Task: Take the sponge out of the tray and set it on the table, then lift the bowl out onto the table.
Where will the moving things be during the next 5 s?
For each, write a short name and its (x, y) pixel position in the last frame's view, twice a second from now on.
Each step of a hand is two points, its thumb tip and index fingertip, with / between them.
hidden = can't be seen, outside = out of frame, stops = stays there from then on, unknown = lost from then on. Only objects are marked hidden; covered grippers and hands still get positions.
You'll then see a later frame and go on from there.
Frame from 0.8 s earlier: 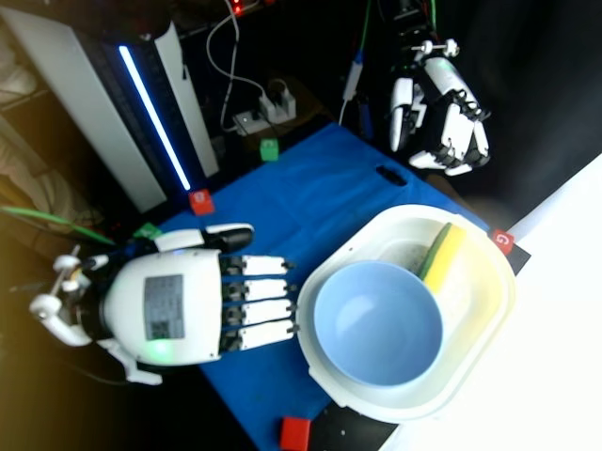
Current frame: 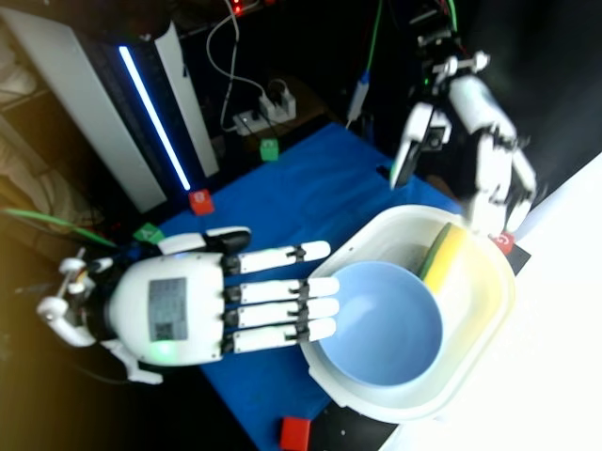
yellow and green sponge: (439, 259) (437, 253) (433, 233) (390, 194) (346, 172) (339, 171) (332, 171) stops
left robot hand: (249, 236)/(328, 248) (250, 244)/(327, 254) (247, 239)/(324, 259) (243, 234)/(318, 264) (239, 235)/(314, 262) (234, 226)/(310, 251) (228, 217)/(307, 241) (249, 223)/(338, 231) (278, 244)/(369, 254) (313, 265)/(399, 291) (329, 270)/(409, 295)
right robot hand: (394, 185)/(476, 232) (414, 212)/(456, 238) (422, 208)/(445, 218) (382, 165)/(396, 172) (341, 139)/(351, 152) (331, 131)/(361, 156) (322, 124)/(372, 161) (323, 122)/(399, 141) (325, 116)/(413, 131) (327, 108)/(416, 127) (329, 110)/(415, 129)

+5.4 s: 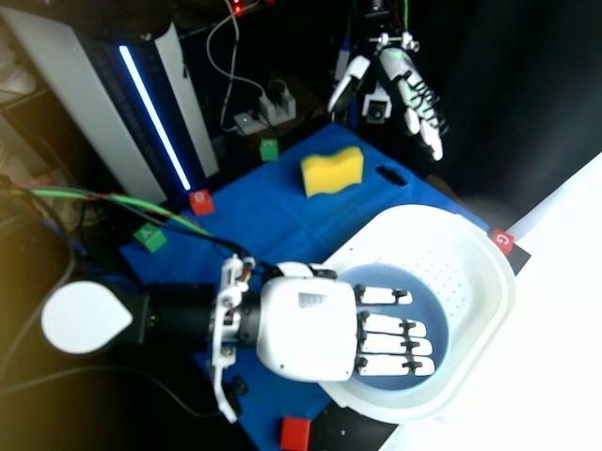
light blue bowl: (386, 327) (388, 331) (390, 334) (387, 340) (378, 342) (367, 310) (321, 242) (274, 221) (271, 210) (274, 193) (270, 190)
white perforated tray: (405, 313) (403, 314) (400, 314) (397, 317) (393, 320) stops
left robot hand: (338, 277)/(411, 298) (342, 280)/(396, 296) (347, 283)/(381, 295) (350, 286)/(371, 296) (349, 284)/(368, 294) (334, 253)/(356, 266) (284, 201)/(299, 211) (243, 193)/(254, 200) (227, 181)/(278, 188) (222, 153)/(301, 160) (182, 144)/(254, 151)
right robot hand: (330, 112)/(415, 133) (331, 114)/(414, 133) (331, 117)/(413, 133) (330, 118)/(413, 133) (330, 119)/(413, 133) (331, 119)/(415, 132) (326, 119)/(410, 129) (326, 116)/(409, 125) (328, 115)/(411, 122) (327, 114)/(412, 121) (329, 109)/(416, 110)

